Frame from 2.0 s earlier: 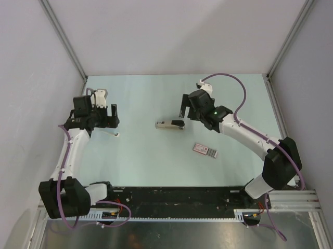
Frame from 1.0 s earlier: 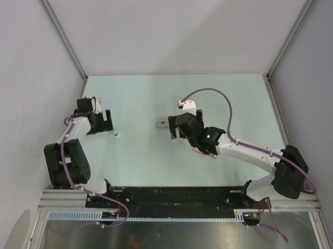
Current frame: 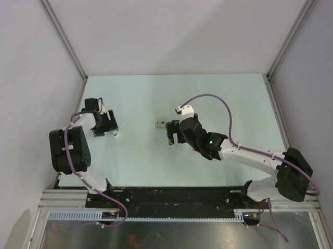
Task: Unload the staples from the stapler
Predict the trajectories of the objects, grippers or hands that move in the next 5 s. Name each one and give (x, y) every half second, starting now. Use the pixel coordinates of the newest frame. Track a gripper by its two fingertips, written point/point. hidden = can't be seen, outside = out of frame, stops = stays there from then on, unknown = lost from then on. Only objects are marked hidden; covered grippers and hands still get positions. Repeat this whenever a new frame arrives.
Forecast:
light blue stapler: (110, 131) (114, 131) (135, 139) (143, 143) (143, 143) hidden (143, 143) (143, 143) (144, 143) (144, 143) (140, 137)
robot's left gripper: (105, 134)/(117, 129) (116, 133)/(120, 132) (139, 144)/(143, 144) (141, 145)/(154, 148) (119, 128)/(135, 129) (98, 132)/(116, 132) (95, 133)/(112, 133) (92, 134)/(110, 134) (90, 131)/(108, 132) (88, 130)/(107, 132) (93, 125)/(111, 128)
robot's right gripper: (168, 134)/(185, 128) (165, 135)/(181, 129) (166, 136)/(182, 130) (167, 136)/(183, 132) (151, 143)/(167, 140) (130, 143)/(145, 142) (137, 144)/(151, 144) (140, 141)/(149, 142) (142, 144)/(148, 145) (142, 144)/(148, 145) (137, 139)/(143, 140)

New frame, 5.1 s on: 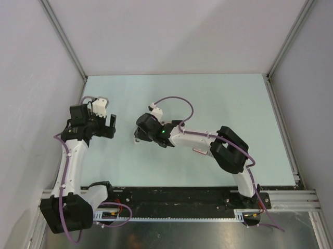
light blue stapler: (138, 134) (127, 126) (126, 126) (126, 127) (127, 129) (127, 132) (129, 132) (130, 138) (134, 134) (133, 133) (125, 140)
robot's left gripper: (98, 126)/(115, 130) (112, 132)/(125, 140) (117, 133)/(126, 140) (121, 137)/(121, 137) (120, 137)/(120, 138) (119, 139)/(120, 140) (115, 137)/(116, 137) (113, 137)/(114, 138) (114, 135)/(116, 138) (112, 121)/(122, 130) (105, 114)/(120, 121)
robot's right gripper: (136, 134)/(141, 135) (125, 127)/(129, 129) (124, 129)/(128, 131) (124, 131)/(128, 133) (124, 134)/(128, 135) (126, 140)/(129, 140) (131, 141)/(134, 141) (131, 147)/(135, 146) (132, 147)/(136, 145) (133, 134)/(137, 134) (126, 146)/(131, 145)

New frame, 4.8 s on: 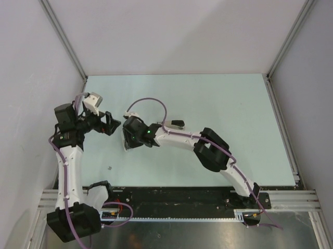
beige and black stapler: (170, 125) (170, 125) (170, 125) (170, 125) (170, 125) (170, 125) (167, 123) (163, 127) stops
robot's left gripper: (105, 114)/(120, 122) (101, 112)/(117, 118) (100, 113)/(117, 119) (110, 116)/(125, 125) (112, 120)/(127, 128) (112, 119)/(126, 128) (112, 121)/(125, 128) (111, 122)/(125, 130) (110, 123)/(125, 131) (112, 121)/(123, 129) (115, 125)/(117, 127)
robot's right gripper: (127, 145)/(132, 144) (125, 145)/(130, 144) (122, 147)/(135, 143) (147, 117)/(163, 111) (169, 124)/(182, 114) (173, 129)/(184, 120) (171, 129)/(175, 127) (164, 136)/(171, 133) (158, 130)/(175, 126) (164, 122)/(178, 119) (159, 122)/(159, 122)

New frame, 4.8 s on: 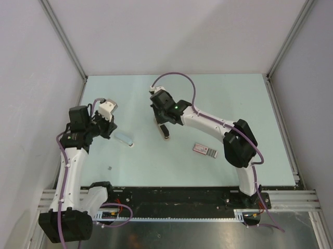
beige and black stapler: (162, 127) (162, 127) (162, 127) (162, 127) (162, 127) (159, 129) (155, 131) (156, 135) (160, 140) (161, 143) (159, 140)
robot's left gripper: (117, 126)/(117, 126) (109, 122)/(121, 129) (108, 122)/(120, 129) (109, 122)/(122, 130) (111, 123)/(126, 132) (122, 125)/(135, 136) (135, 129)/(146, 140) (139, 130)/(149, 140) (137, 127)/(148, 139) (136, 128)/(147, 140) (135, 129)/(147, 141)
robot's right gripper: (160, 119)/(160, 119) (163, 119)/(163, 119) (158, 125)/(171, 120) (158, 130)/(170, 125) (162, 129)/(167, 127) (160, 130)/(165, 129) (155, 131)/(160, 131) (157, 128)/(162, 128) (160, 142)/(165, 142) (157, 144)/(164, 144) (160, 147)/(165, 146)

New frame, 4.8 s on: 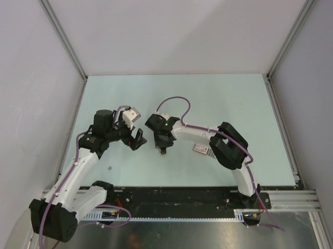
beige and black stapler: (161, 143) (155, 135) (151, 130) (152, 129) (152, 127) (153, 128) (156, 129) (160, 131) (165, 133) (170, 135) (170, 129)
robot's left gripper: (135, 128)/(147, 140) (137, 133)/(147, 144) (141, 136)/(150, 147) (141, 135)/(150, 146) (145, 139)/(150, 146) (146, 142)/(146, 142) (143, 140)/(143, 140) (142, 139)/(142, 139) (146, 133)/(146, 133) (147, 131)/(147, 131) (152, 123)/(158, 137)
robot's right gripper: (160, 147)/(166, 146) (158, 144)/(163, 144) (149, 133)/(154, 134) (151, 135)/(155, 137) (147, 133)/(151, 135) (149, 138)/(154, 140) (151, 141)/(155, 141) (160, 149)/(164, 148) (170, 156)/(174, 155) (174, 157)/(178, 155) (168, 132)/(172, 132)

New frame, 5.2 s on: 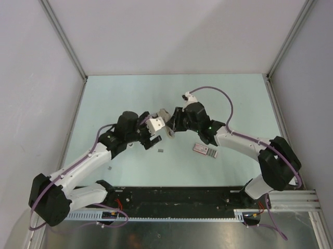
beige and black stapler: (168, 122) (163, 122) (158, 121) stops
red and white staple box: (205, 150) (205, 150) (205, 150) (205, 150) (205, 150) (205, 150) (205, 150) (205, 150) (205, 150) (202, 148) (199, 147)
robot's left gripper: (151, 124)/(158, 139) (133, 116)/(145, 127) (130, 118)/(143, 129) (129, 120)/(142, 131) (129, 121)/(142, 132) (130, 122)/(142, 134) (131, 124)/(143, 135) stops
robot's right gripper: (167, 124)/(171, 124) (166, 122)/(171, 121) (155, 121)/(161, 120) (155, 121)/(165, 119) (189, 124)/(200, 124) (206, 142)/(220, 145) (212, 145)/(225, 154) (212, 146)/(223, 156) (209, 147)/(219, 155) (202, 147)/(212, 154) (200, 147)/(210, 153)

